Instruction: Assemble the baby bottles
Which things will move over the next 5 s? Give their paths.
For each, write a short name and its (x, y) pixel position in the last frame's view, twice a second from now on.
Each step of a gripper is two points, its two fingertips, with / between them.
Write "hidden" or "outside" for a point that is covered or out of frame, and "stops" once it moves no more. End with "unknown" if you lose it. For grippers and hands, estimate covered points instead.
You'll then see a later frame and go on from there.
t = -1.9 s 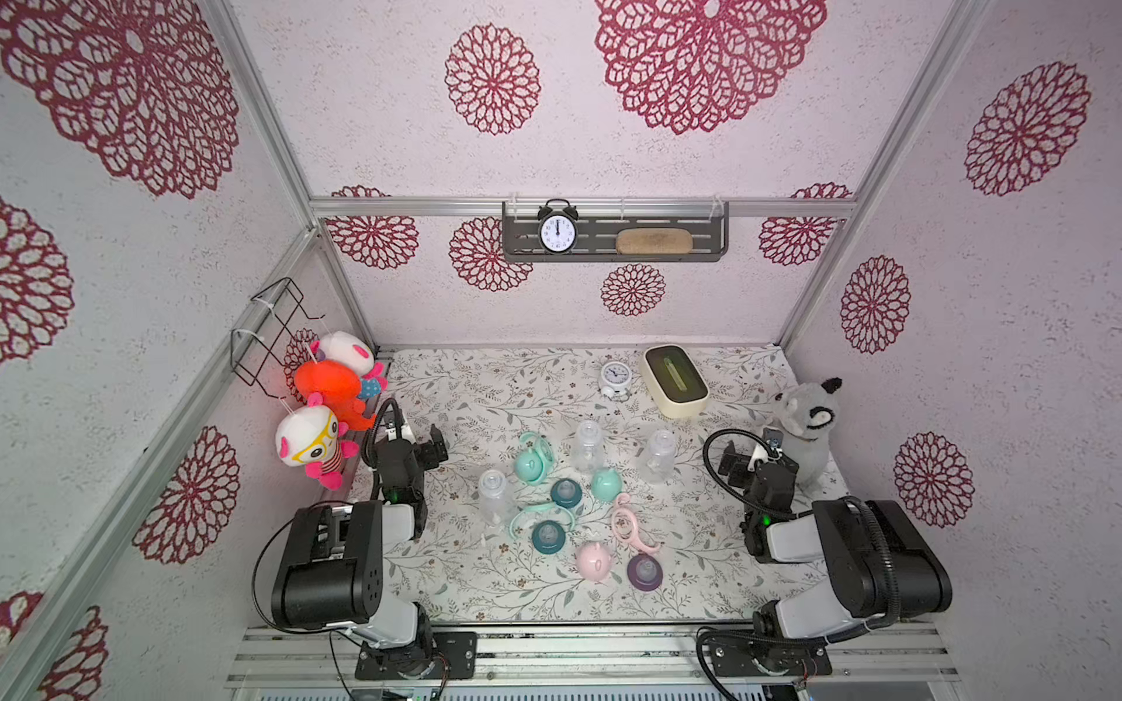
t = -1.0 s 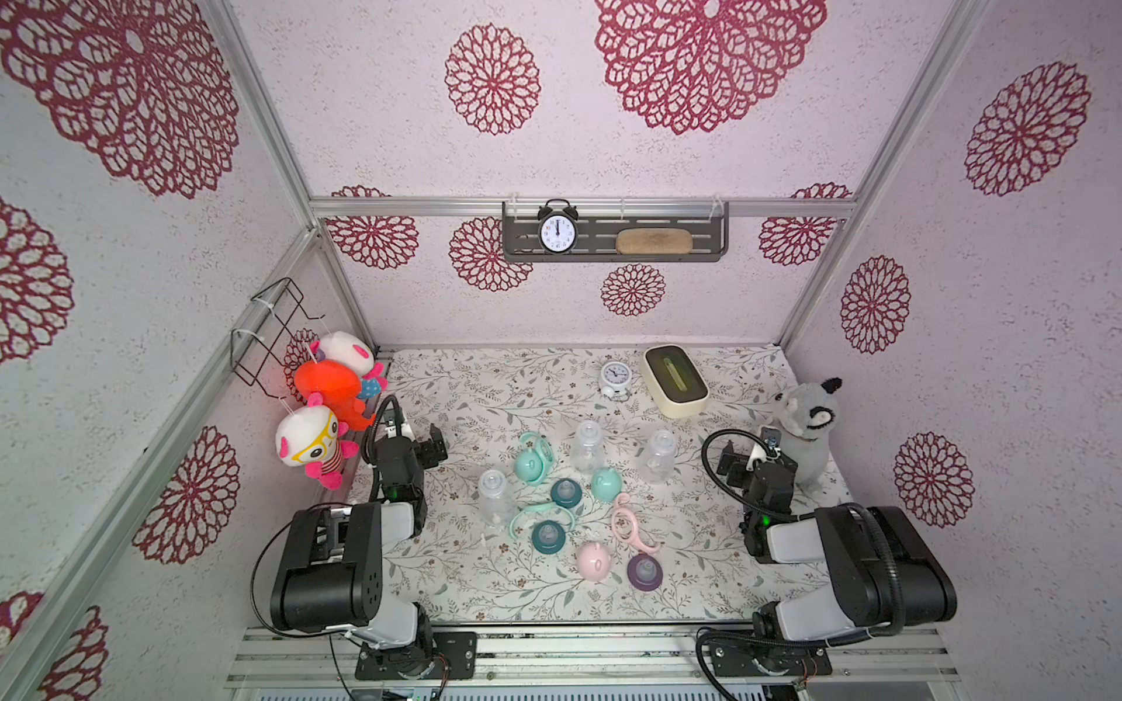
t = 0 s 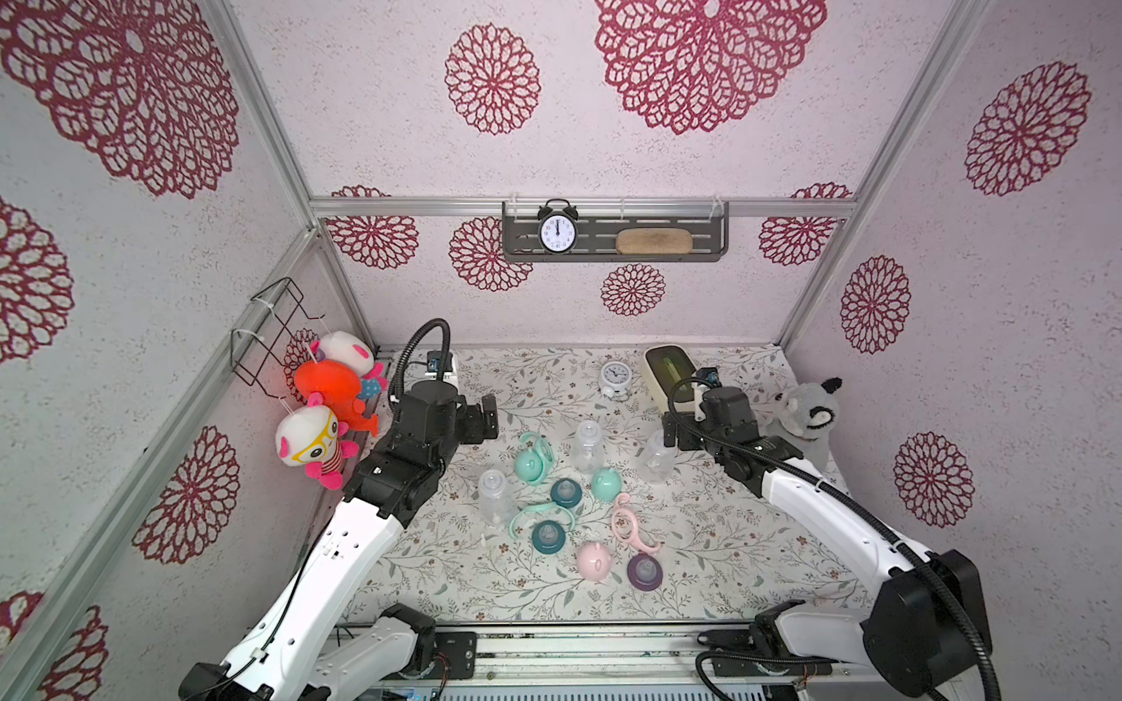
clear baby bottle: (657, 456) (657, 456) (657, 456) (655, 457) (650, 459) (628, 466) (608, 478) (607, 480) (607, 478) (605, 466) (597, 458)
robot's left gripper: (438, 400)/(491, 399) (485, 443)/(533, 451) (493, 448)/(540, 459) (501, 448)/(546, 458) (531, 446)/(572, 468) (574, 453)/(606, 491) (599, 455)/(629, 497) (599, 453)/(630, 494) (601, 455)/(628, 492) (601, 454)/(627, 488) (583, 441)/(611, 472)
robot's right gripper: (664, 419)/(708, 417) (641, 444)/(682, 438) (640, 448)/(675, 443) (646, 446)/(670, 443) (644, 442)/(668, 437) (628, 446)/(649, 438) (605, 459)/(624, 448) (603, 460)/(621, 450) (602, 458)/(620, 448) (599, 457)/(625, 441) (621, 463)/(647, 440)

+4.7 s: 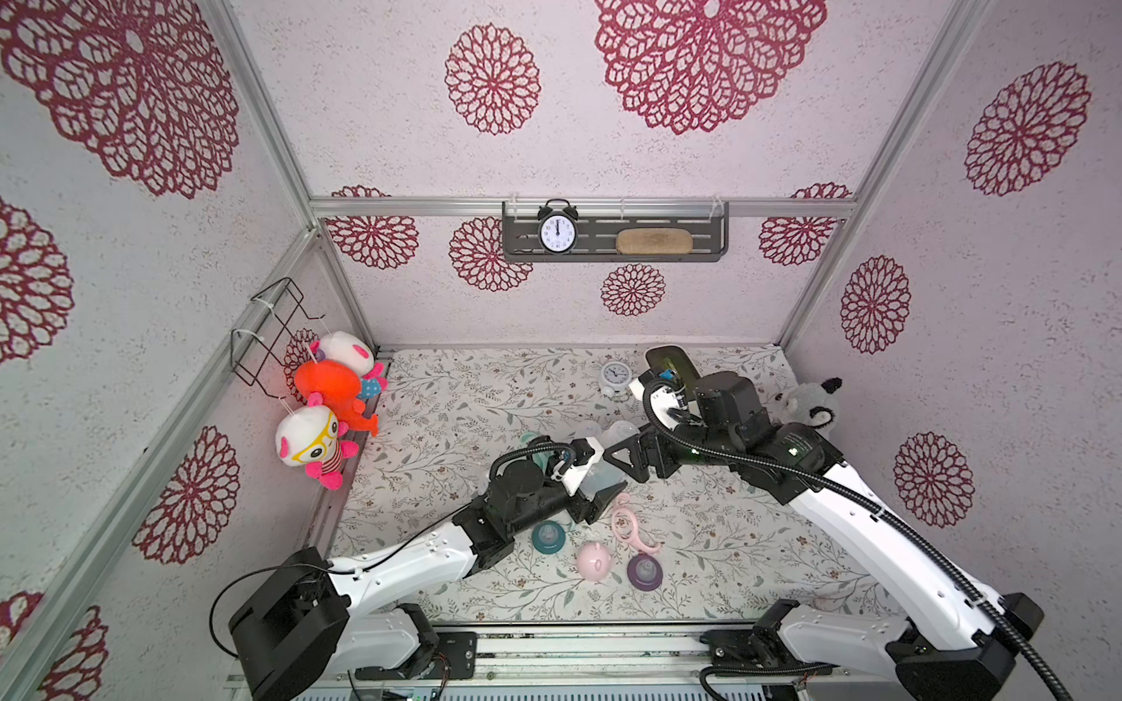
clear baby bottle: (605, 461) (591, 457) (577, 452) (570, 456) (570, 458) stops
pink handle ring: (628, 526) (628, 526) (628, 526) (628, 526) (630, 525) (647, 511) (661, 479) (658, 471) (660, 478) hidden hidden
robot's left gripper: (597, 450)/(624, 484) (573, 436)/(602, 467) (564, 440)/(593, 472) (556, 450)/(585, 482) stops
robot's right gripper: (604, 455)/(632, 436) (629, 480)/(656, 459) (634, 517)/(655, 509) (623, 512)/(636, 509) (623, 513)/(629, 512) (640, 493)/(644, 493) (640, 459)/(643, 459) (639, 453)/(650, 454) (642, 467)/(666, 467) (639, 490)/(660, 489) (633, 490)/(654, 486)

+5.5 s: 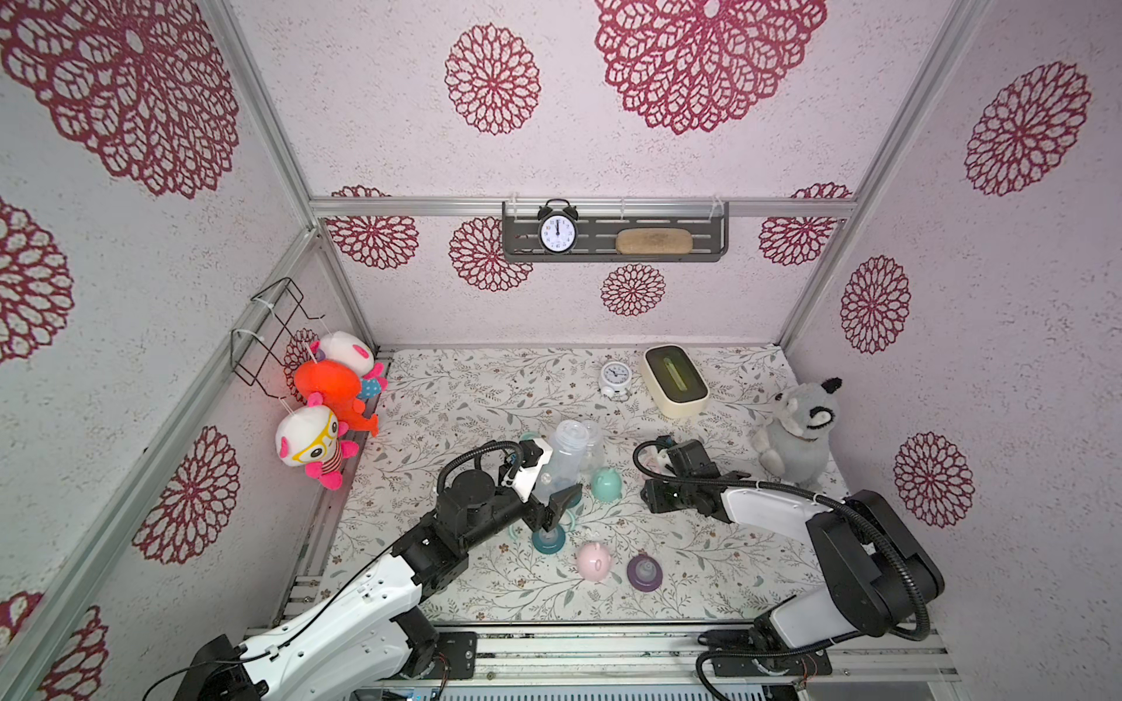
clear baby bottle: (563, 463) (564, 463) (563, 460) (561, 457) (565, 445) (566, 440) (558, 440) stops
pink handle ring: hidden hidden hidden (659, 429) (638, 397) (593, 396) (572, 400) (566, 407) (559, 417) stops
robot's left gripper: (550, 457)/(580, 487) (551, 458)/(580, 487) (551, 458)/(580, 487) (550, 450)/(580, 479) (556, 437)/(585, 466) (565, 429)/(592, 460) (556, 422)/(585, 455) (553, 422)/(583, 454) stops
robot's right gripper: (642, 495)/(660, 492) (648, 496)/(655, 495) (650, 495)/(652, 495) (642, 448)/(644, 447) (623, 408)/(623, 408) (573, 426)/(573, 425) (556, 429)/(555, 428) (551, 435)/(550, 434) (544, 446)/(544, 445) (544, 457)/(544, 451) (556, 462)/(559, 451)

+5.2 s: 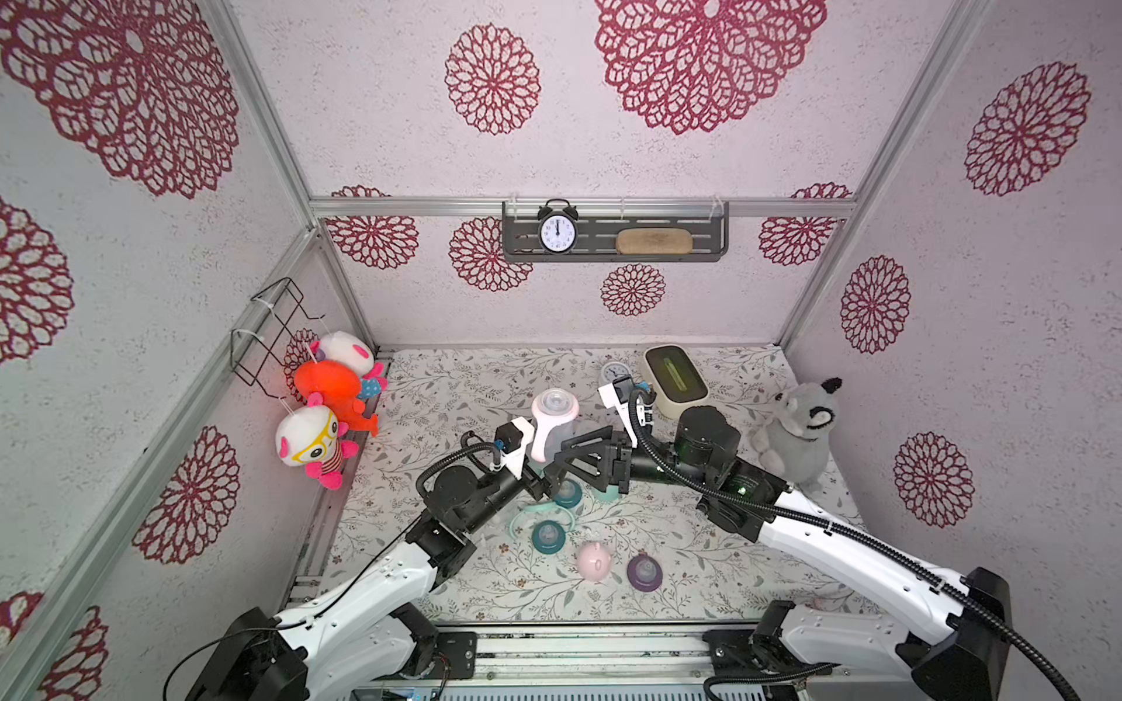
robot's right gripper: (557, 459)/(563, 447) (544, 459)/(552, 445) (526, 463)/(537, 448) (527, 458)/(537, 445) (528, 449)/(531, 444) (529, 443)/(531, 439) (534, 449)/(535, 445) (534, 461)/(536, 457) (530, 467)/(533, 462) (530, 469)/(532, 464) (526, 481)/(539, 457)

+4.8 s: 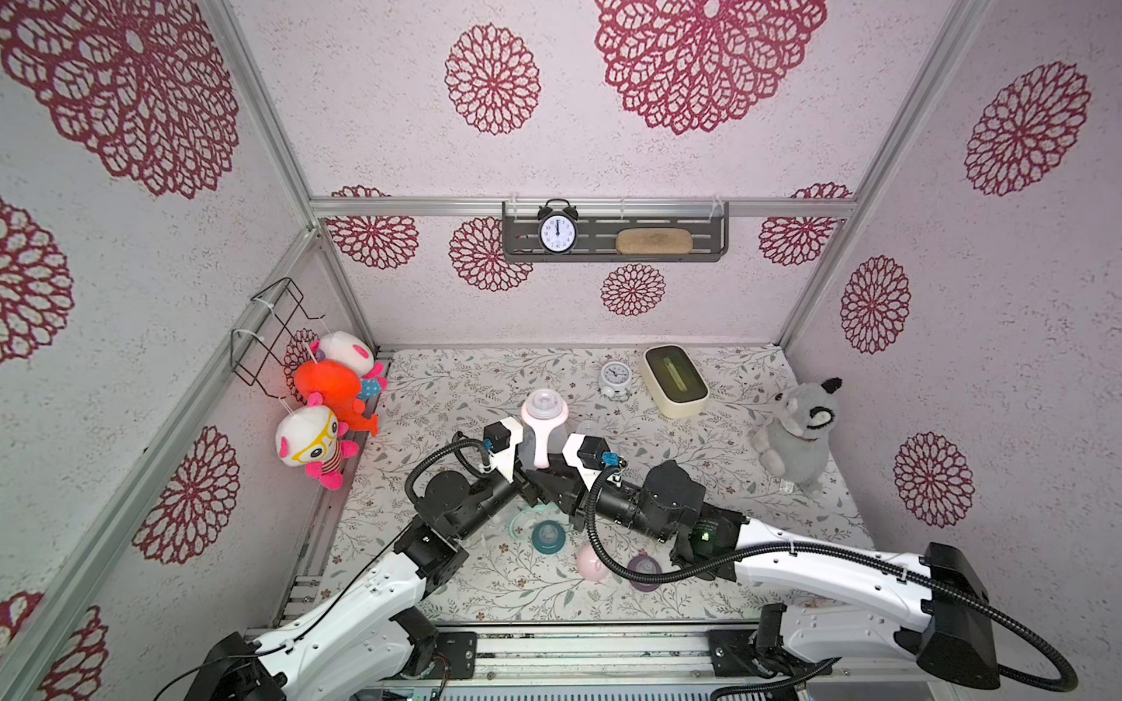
clear baby bottle: (542, 431) (536, 426) (529, 428) (533, 446) (532, 455) (532, 459) (533, 464) stops
pink handle ring: (543, 415) (536, 410) (529, 412) (537, 430) (538, 440) (539, 444) (540, 449) (543, 457) stops
robot's left gripper: (539, 424)/(571, 450) (530, 418)/(564, 442) (526, 418)/(559, 445) (532, 438)/(561, 469) (532, 452)/(559, 483) (534, 454)/(560, 485) (535, 462)/(560, 492) stops
robot's right gripper: (528, 474)/(536, 460) (534, 492)/(551, 459) (581, 527)/(607, 497) (622, 541)/(663, 521) (628, 571)/(663, 556) (625, 577)/(656, 564) (630, 572)/(655, 563) (631, 550)/(667, 540) (630, 592)/(671, 574) (629, 602)/(667, 584) (626, 599)/(661, 582)

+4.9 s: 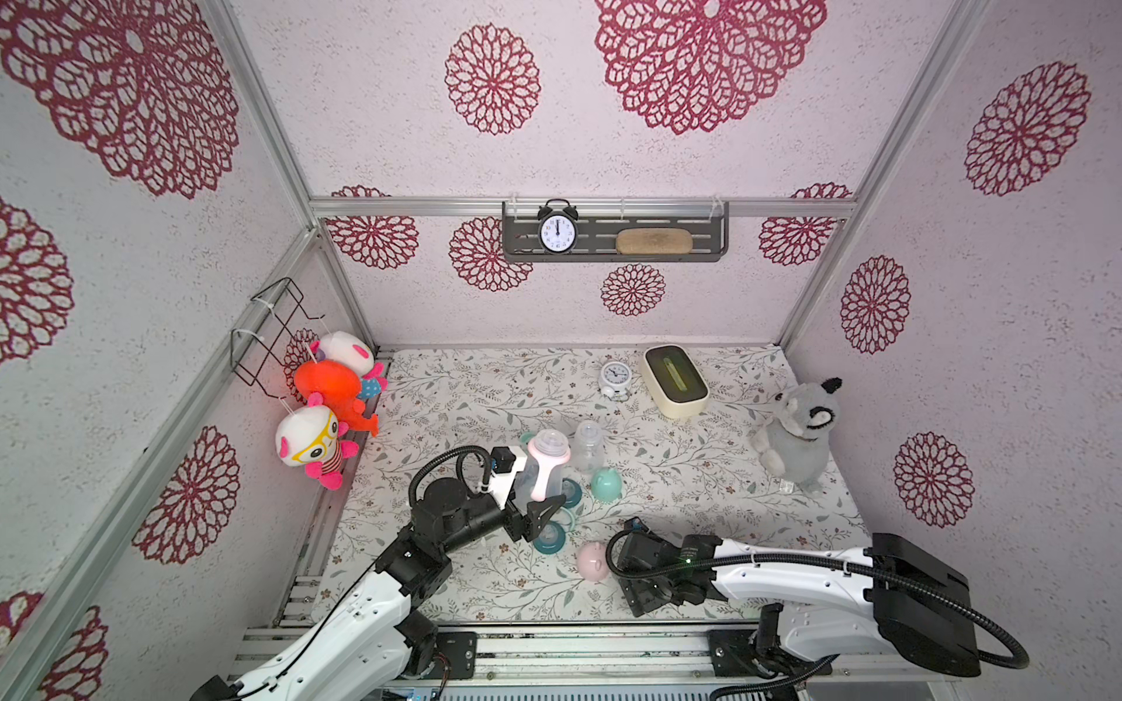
clear baby bottle: (540, 470) (540, 470) (540, 470) (538, 468) (540, 469) (547, 474) (564, 479) (575, 484) (578, 491) (578, 499) (577, 503)
pink handle ring: (549, 456) (549, 456) (549, 456) (547, 454) (549, 455) (557, 460) (578, 465) (590, 472) (594, 479) stops
purple nipple collar: hidden hidden hidden hidden hidden hidden (619, 447) (609, 457) (608, 466) (610, 473) (612, 478)
robot's left gripper: (539, 469)/(564, 498) (539, 469)/(564, 498) (539, 469)/(564, 498) (539, 468)/(564, 496) (537, 467)/(563, 495) (543, 471)/(568, 499) (559, 478)/(583, 509) (572, 478)/(595, 513) stops
robot's right gripper: (627, 597)/(662, 580) (626, 601)/(661, 584) (630, 602)/(663, 586) (630, 600)/(659, 586) (638, 549)/(667, 541) (624, 492)/(652, 482) (611, 458)/(635, 445) (599, 467)/(618, 455) (598, 474)/(617, 463) (600, 482)/(619, 471) (599, 488)/(618, 477)

